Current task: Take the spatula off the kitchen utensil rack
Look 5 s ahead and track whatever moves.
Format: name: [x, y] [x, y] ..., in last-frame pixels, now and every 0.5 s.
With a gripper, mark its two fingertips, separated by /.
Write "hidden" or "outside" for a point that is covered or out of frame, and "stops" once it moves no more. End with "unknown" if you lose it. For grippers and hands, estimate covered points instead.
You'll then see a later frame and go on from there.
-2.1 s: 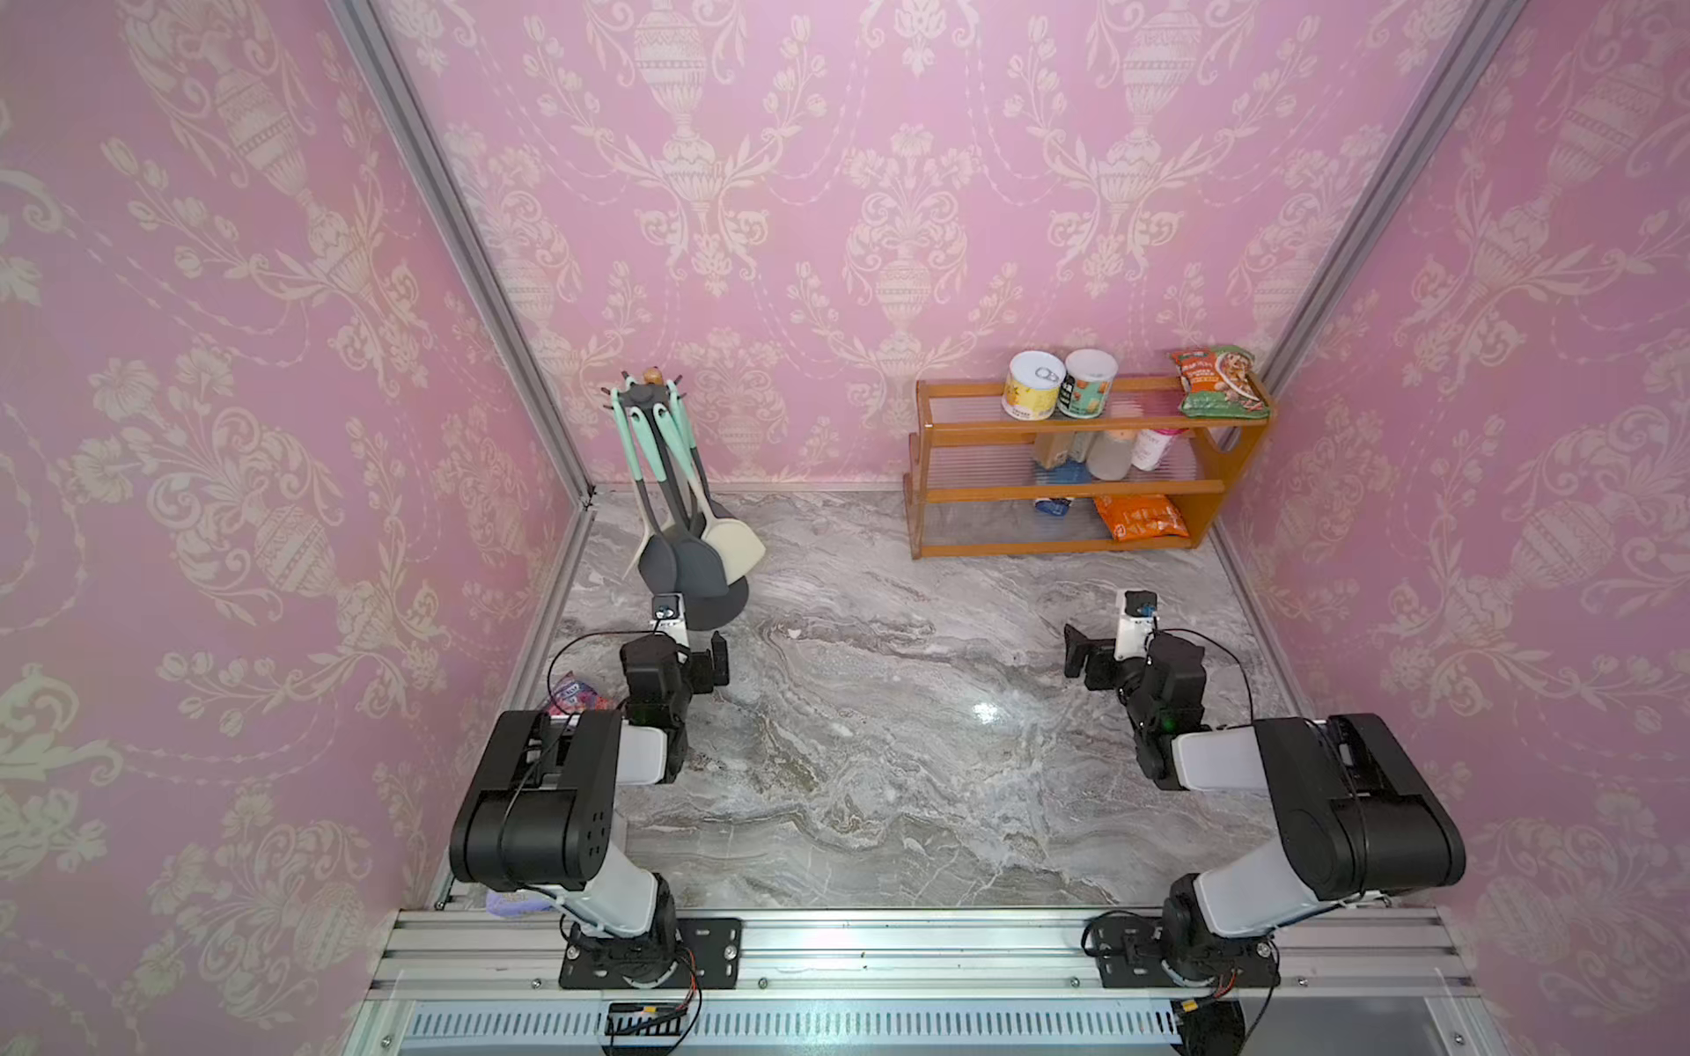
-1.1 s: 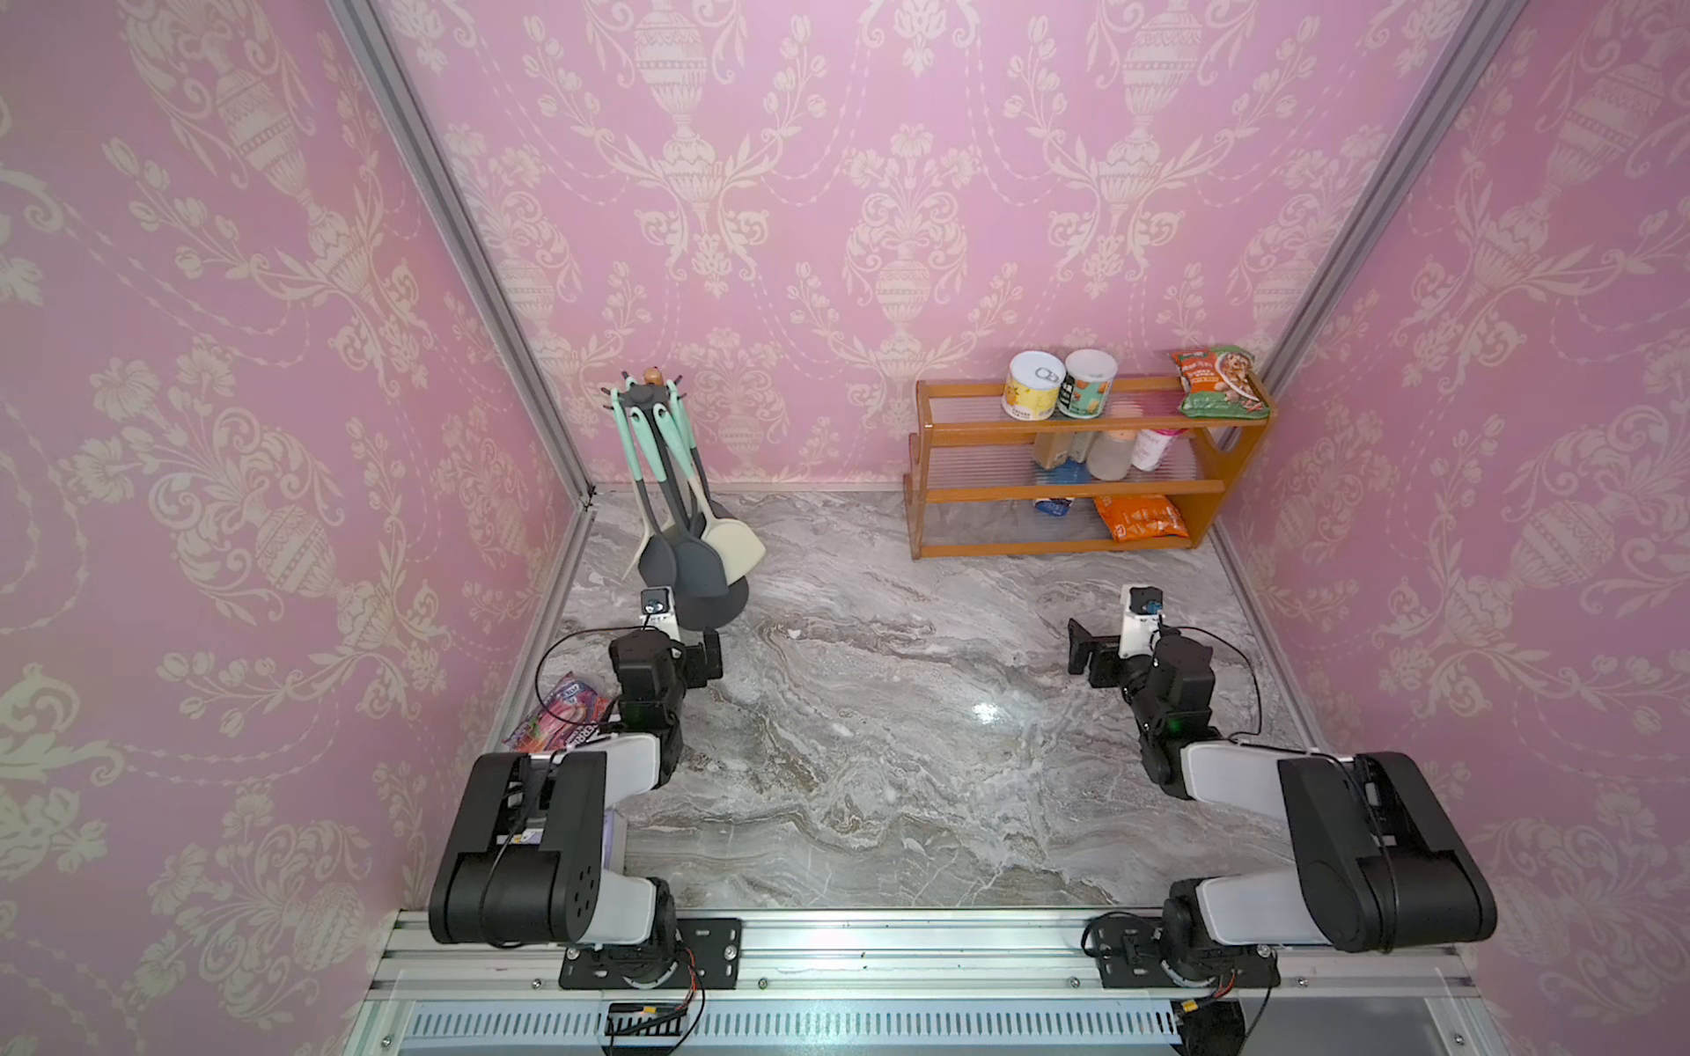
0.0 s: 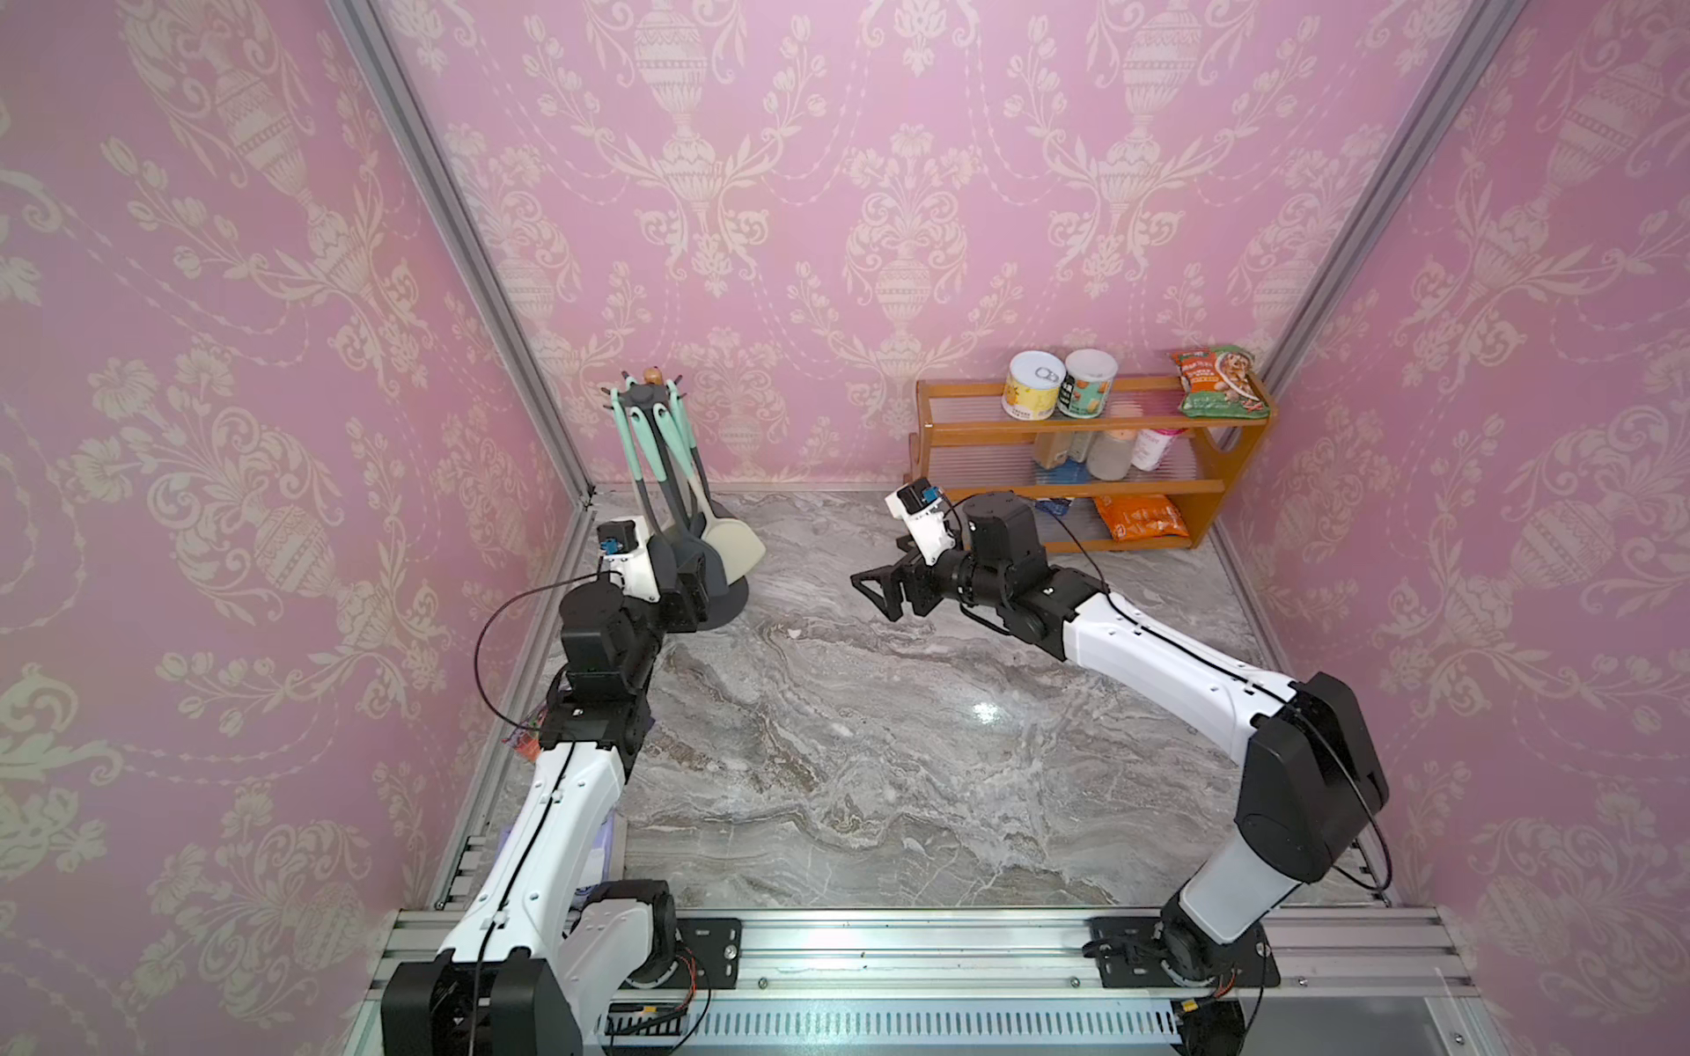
robot's left gripper: [648, 557]/[700, 555] [636, 516]/[688, 515] [641, 498]/[683, 499] [641, 493]/[681, 494] [634, 499]/[675, 500] [634, 527]/[682, 525] [684, 625]/[732, 612] [707, 672]/[753, 660] [707, 653]/[754, 640] [694, 630]/[740, 613] [693, 608]/[738, 591]
robot's right gripper: [853, 579]/[897, 545] [757, 541]/[795, 509] [714, 527]/[751, 497] [707, 528]/[741, 500] [686, 514]/[719, 485] [705, 542]/[738, 514] [827, 491]/[866, 475] [842, 524]/[881, 508] [862, 546]/[900, 531] stops

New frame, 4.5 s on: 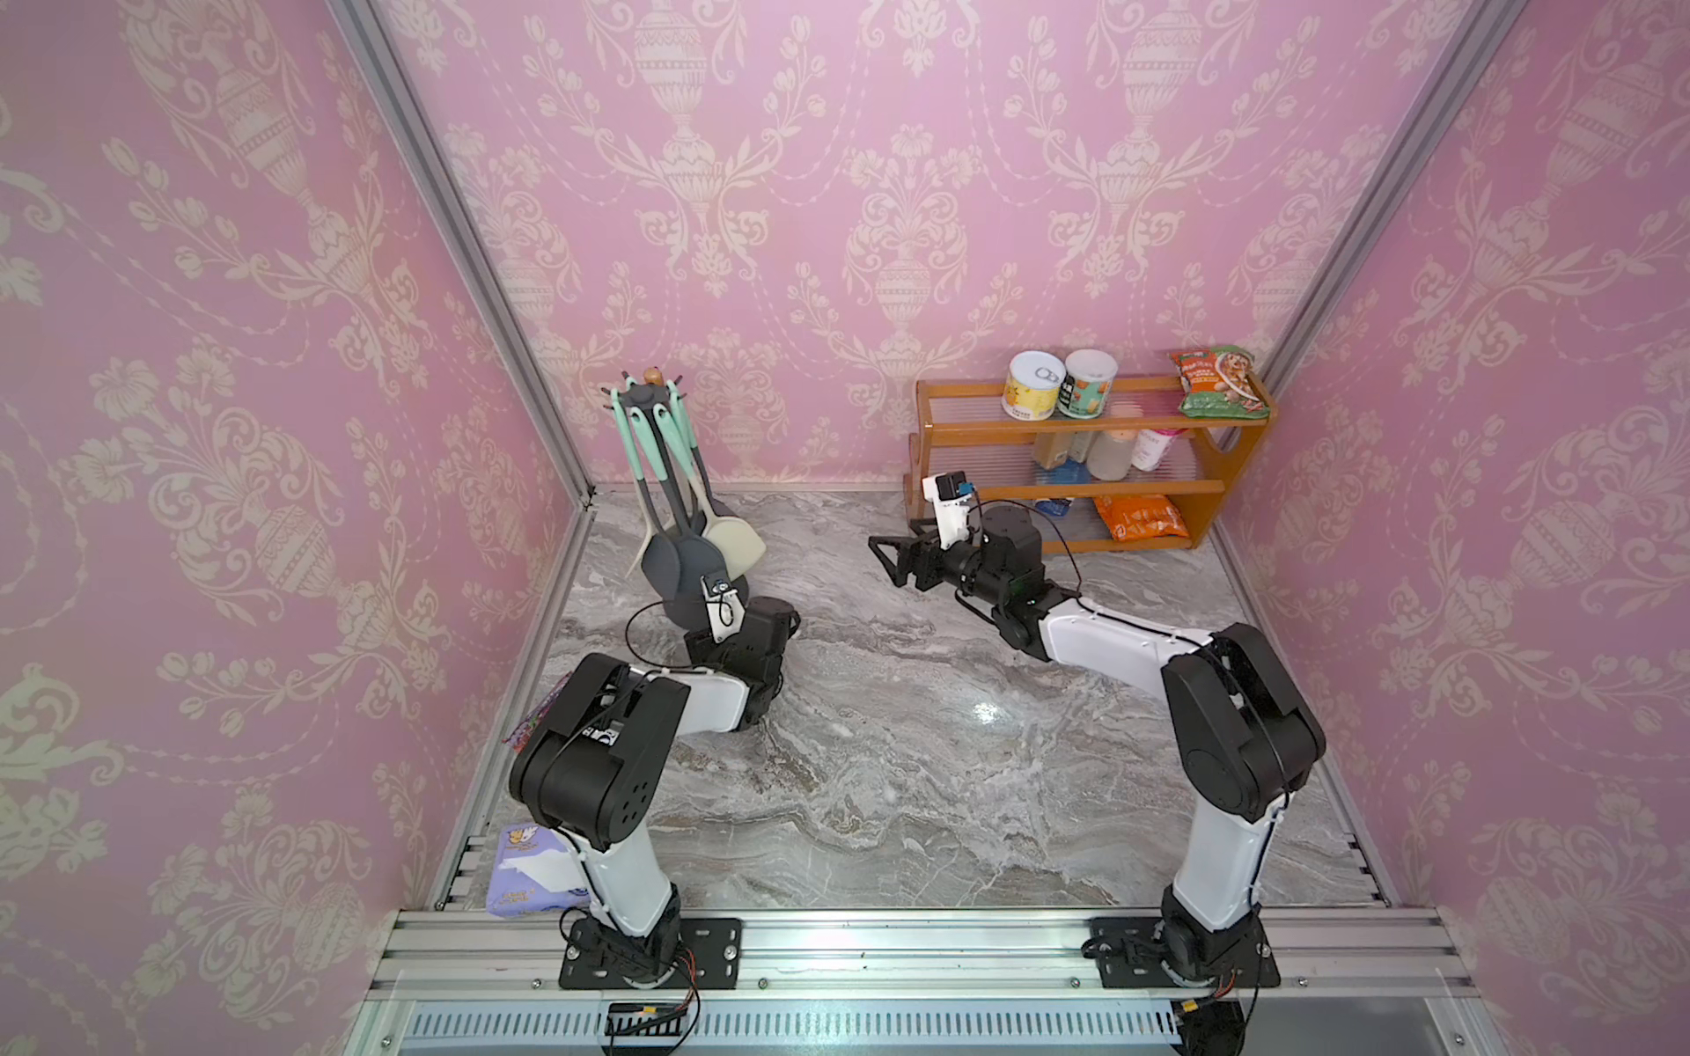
robot's left gripper: [694, 630]/[740, 613] [693, 608]/[738, 591] [690, 609]/[742, 595] [612, 558]/[665, 541] [607, 489]/[652, 482] [613, 431]/[657, 429] [628, 433]/[651, 433] stops
robot's right gripper: [871, 539]/[909, 524] [869, 538]/[908, 522] [867, 537]/[905, 521] [840, 524]/[874, 507] [804, 529]/[835, 512] [800, 531]/[830, 515] [802, 532]/[832, 516] [802, 533]/[832, 518] [747, 508]/[777, 486] [697, 523]/[730, 492] [698, 550]/[733, 521]

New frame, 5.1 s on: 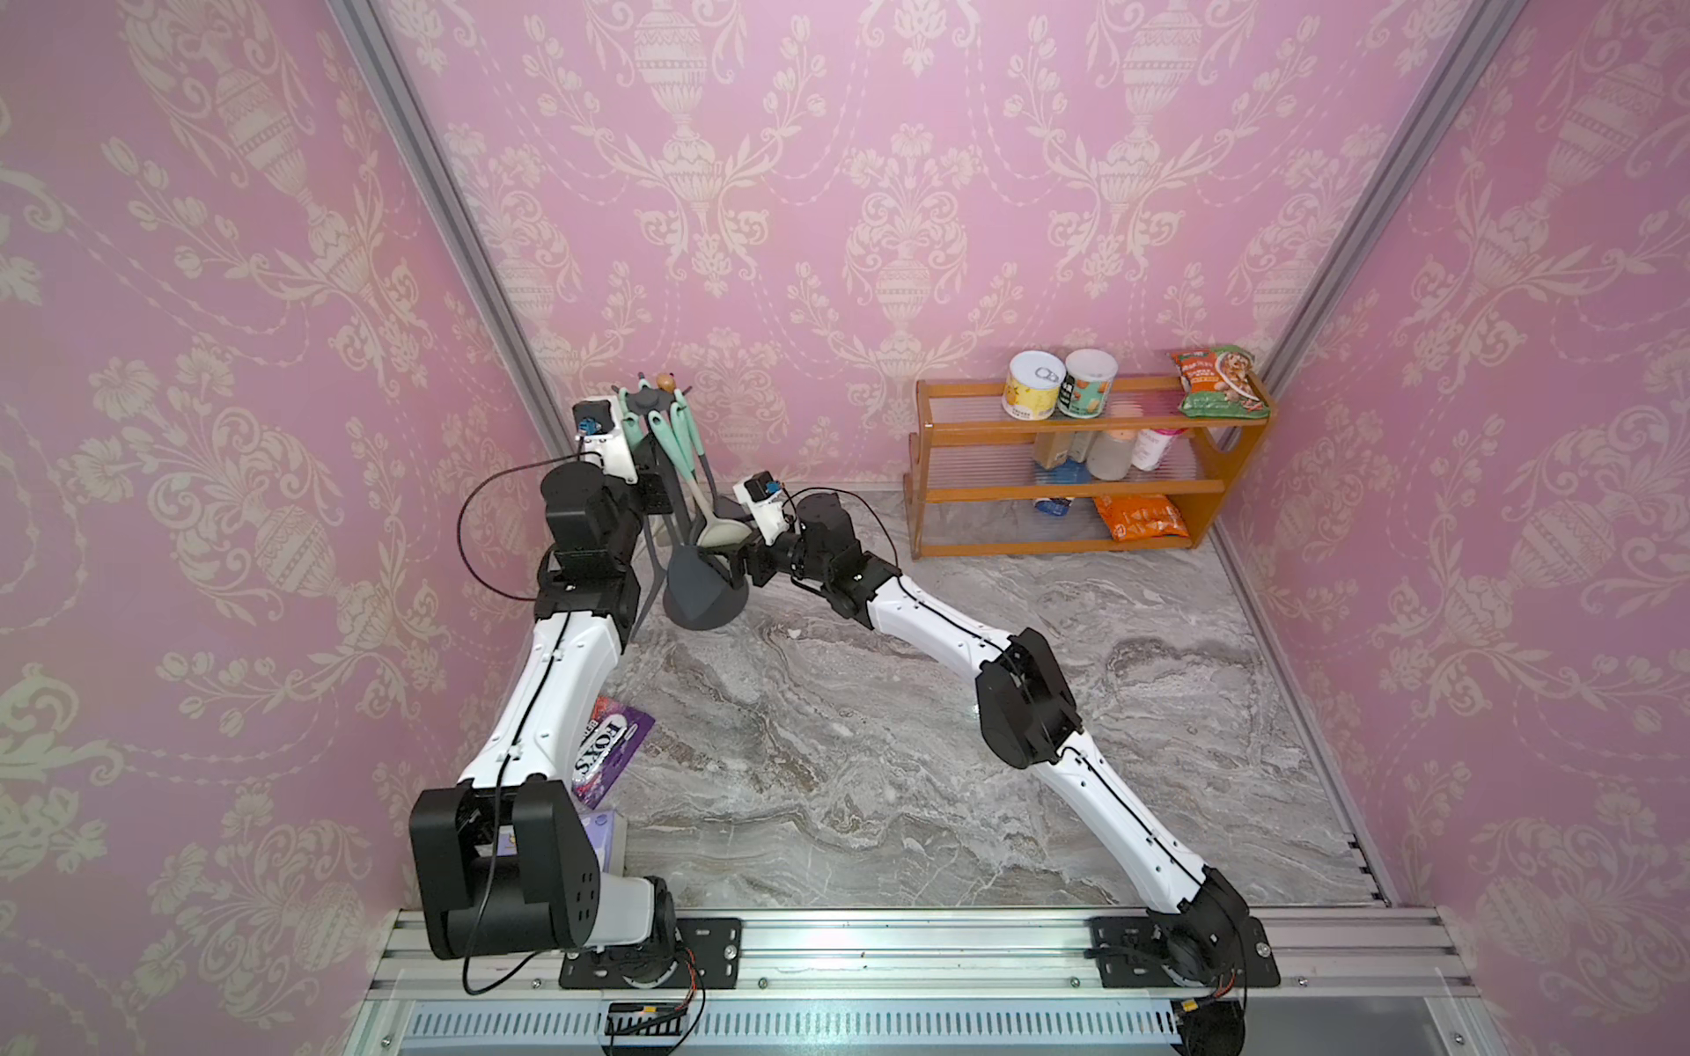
grey utensil rack: [684, 517] [673, 546] [663, 574] [652, 602] [647, 611] [643, 621] stops
grey spatula with mint handle: [716, 480] [711, 501] [707, 521] [702, 541] [690, 553] [678, 564] [668, 572] [670, 566] [687, 568] [722, 562] [787, 536]
wide grey turner with mint handle: [673, 531] [672, 554] [672, 578] [671, 602] [664, 613] [657, 625] stops
cream spatula with mint handle: [705, 507] [701, 529] [696, 551] [692, 573] [684, 585] [677, 597] stops
cream spatula with wooden handle: [697, 470] [694, 494] [690, 517] [686, 541] [675, 553] [664, 564] stops
robot's left gripper: [628, 437]/[647, 436] [625, 448]/[644, 447] [621, 460]/[641, 458] [612, 493]/[632, 491] [592, 544]/[614, 541] [569, 568]/[591, 563] [571, 555]/[593, 549] stops
robot's right gripper: [699, 551]/[734, 522] [698, 534]/[733, 503] [692, 554]/[726, 519] [690, 569]/[723, 525] [677, 583]/[709, 535] [664, 586]/[689, 534] [650, 582]/[667, 529] [648, 574]/[653, 552] [663, 562]/[664, 558] [685, 545]/[687, 541] [758, 513]/[761, 509]

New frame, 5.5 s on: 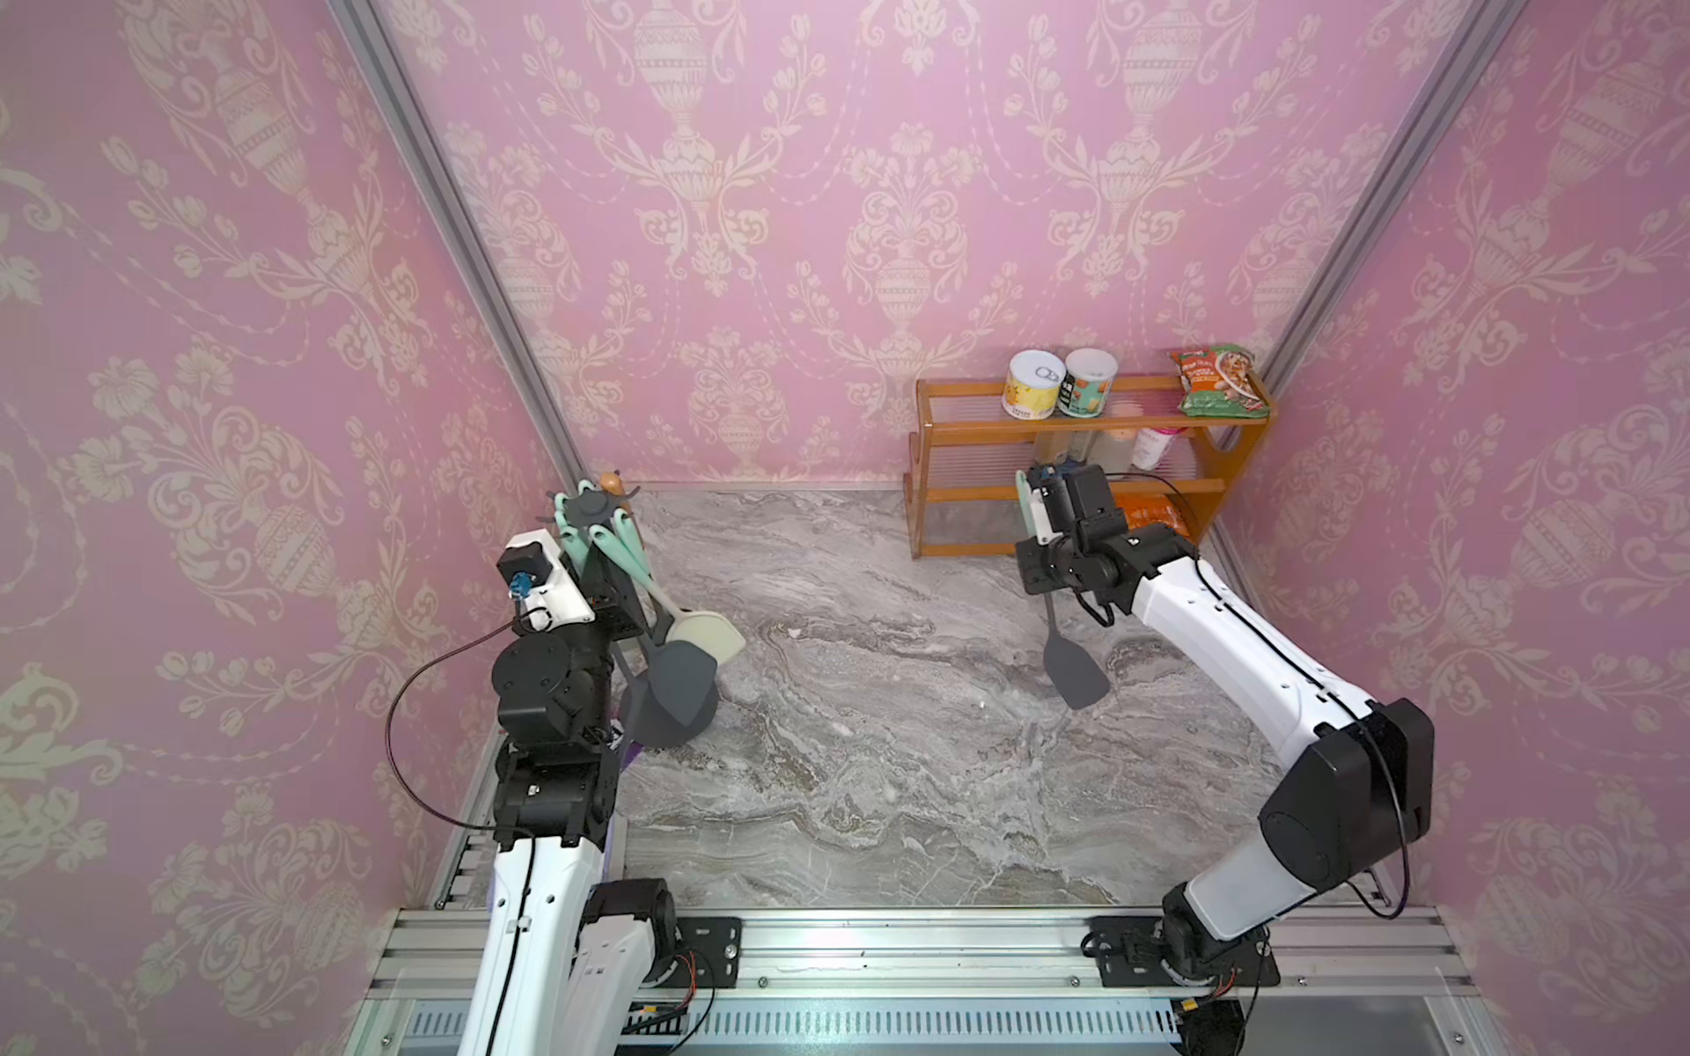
grey spatula with mint handle: [1059, 615] [1146, 673] [1149, 685] [1147, 670] stops
robot's right gripper: [1034, 559]/[1038, 558] [1127, 620]/[1132, 620] [1125, 632]/[1130, 631] [1122, 622]/[1130, 620] [1100, 622]/[1116, 620] [863, 544]/[881, 531] [724, 584]/[732, 558] [662, 622]/[669, 590] [638, 641]/[646, 610] [660, 625]/[673, 594] [657, 595]/[671, 565]

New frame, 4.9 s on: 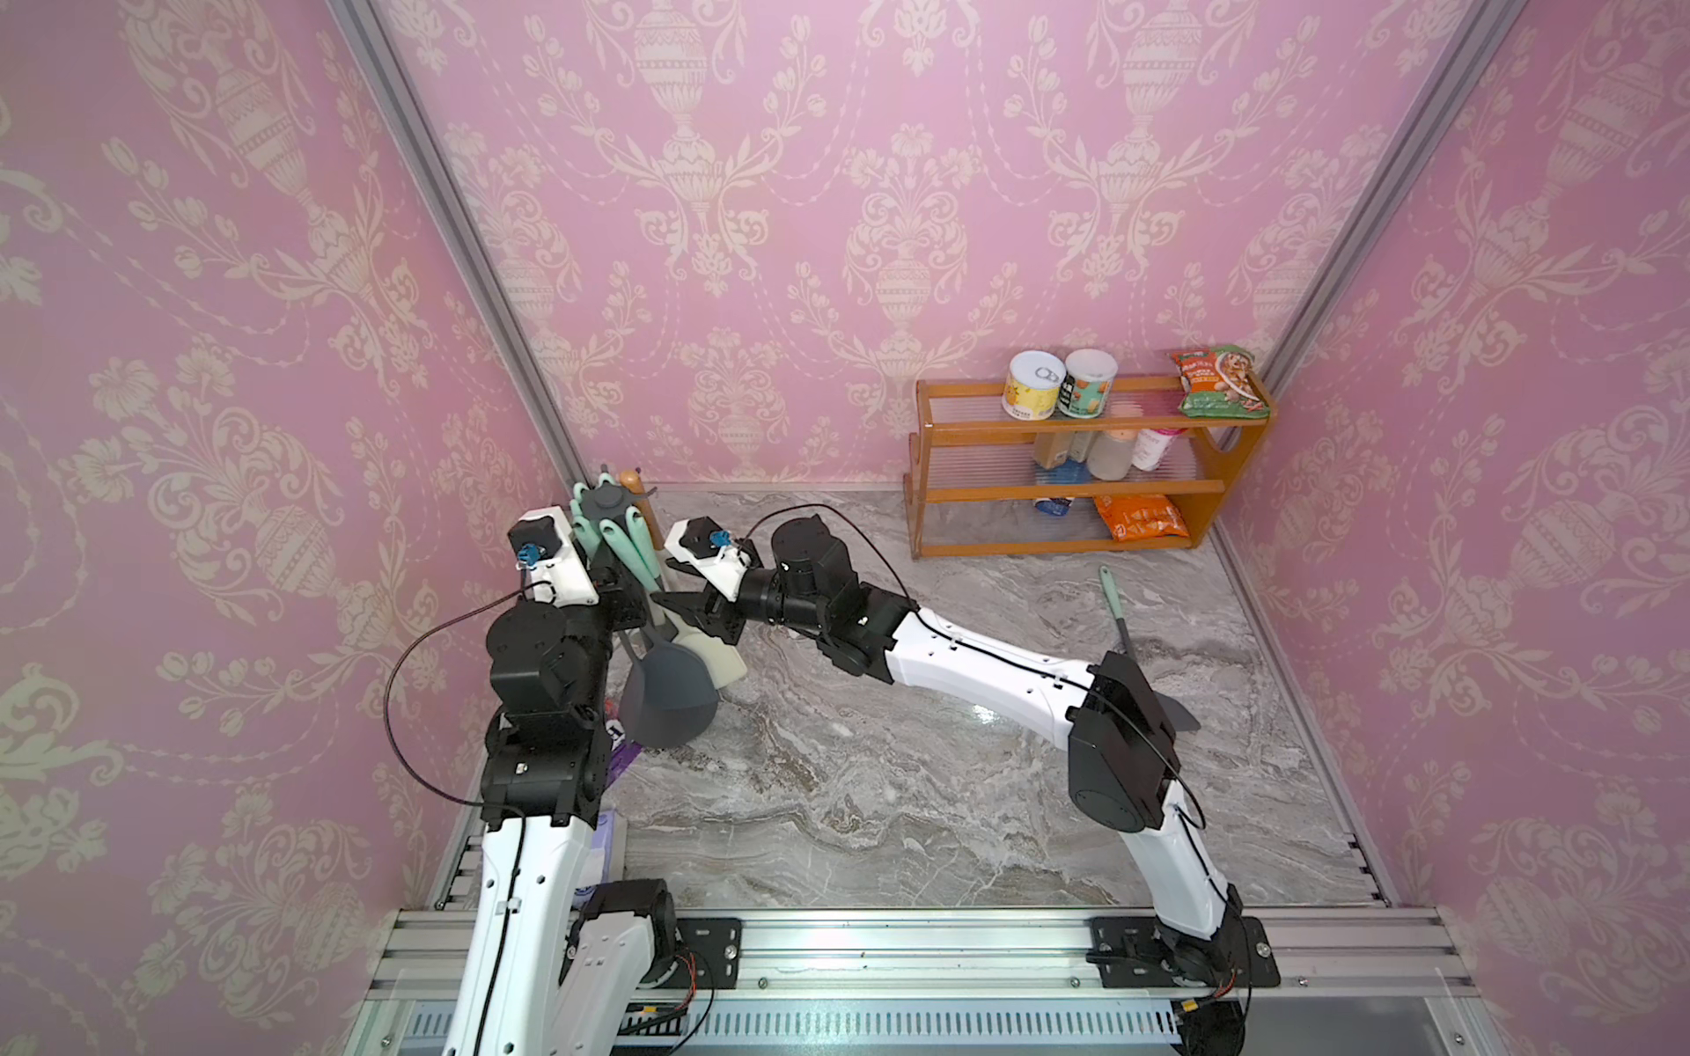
grey utensil rack: [644, 623] [644, 623] [644, 623] [644, 623] [644, 623] [644, 623] [647, 626] [652, 626] [660, 626] [675, 632] [696, 645]
wide grey turner with mint handle: [652, 631] [652, 631] [652, 631] [651, 631] [648, 634] [644, 639] [686, 599] [687, 612] [715, 601] [734, 595] [757, 615]
cream spatula with mint handle: [681, 610] [681, 610] [681, 610] [678, 611] [677, 616] [679, 623] [676, 626] [672, 628] [701, 621] [716, 611] [721, 625]
cream spatula with wooden handle: [673, 581] [673, 581] [673, 581] [673, 581] [675, 582] [679, 583] [684, 583] [694, 583] [703, 579] [714, 579] [727, 592]
robot's left gripper: [584, 541]/[609, 537] [585, 539]/[610, 535] [585, 538]/[610, 534] [585, 538]/[610, 534] [579, 539]/[602, 534] [580, 539]/[603, 534] [590, 537]/[602, 535] [591, 533]/[605, 531] [605, 530]/[616, 529] [618, 532]/[630, 531] [641, 551]/[651, 552]
robot's right gripper: [653, 596]/[668, 564] [678, 557]/[693, 533] [651, 536]/[665, 513] [640, 547]/[652, 525] [637, 541]/[638, 540] [638, 559]/[644, 547] [624, 562]/[638, 533] [624, 556]/[627, 549] [655, 548]/[657, 540] [666, 548]/[669, 539] [690, 572]/[692, 563]

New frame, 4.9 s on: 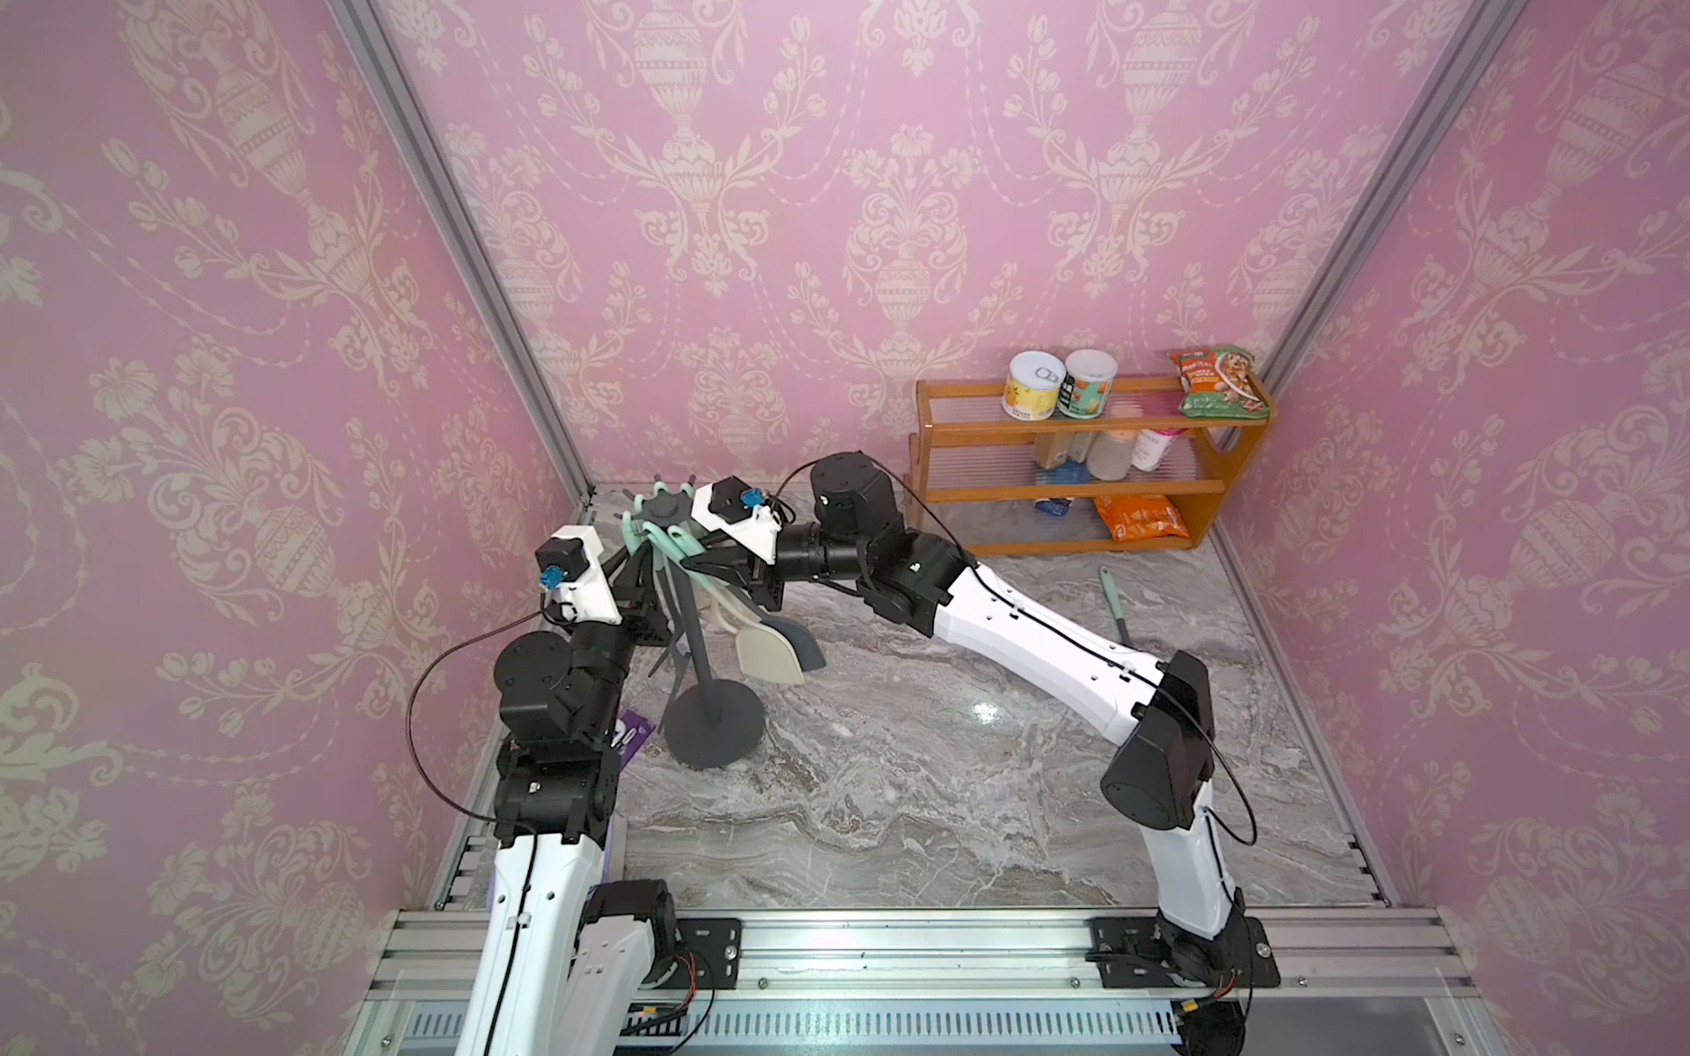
wide grey turner with mint handle: [758, 607] [755, 644] [811, 649] [824, 659] [905, 666] [1032, 661] [1064, 670] [1077, 655] [1080, 655] [1077, 660] [1091, 684]
cream spatula with mint handle: [726, 615] [700, 663] [713, 649] [696, 653] stops
robot's right gripper: [684, 562]/[685, 553] [694, 588]/[695, 579] [718, 575]/[720, 568] [726, 571]/[725, 564] [829, 554]/[831, 550] [989, 546]/[993, 547] [1028, 576]/[1032, 578] [1046, 570]/[1050, 572] [1052, 577]/[1057, 579] [1046, 589]/[1051, 591] [1044, 590]/[1058, 596]

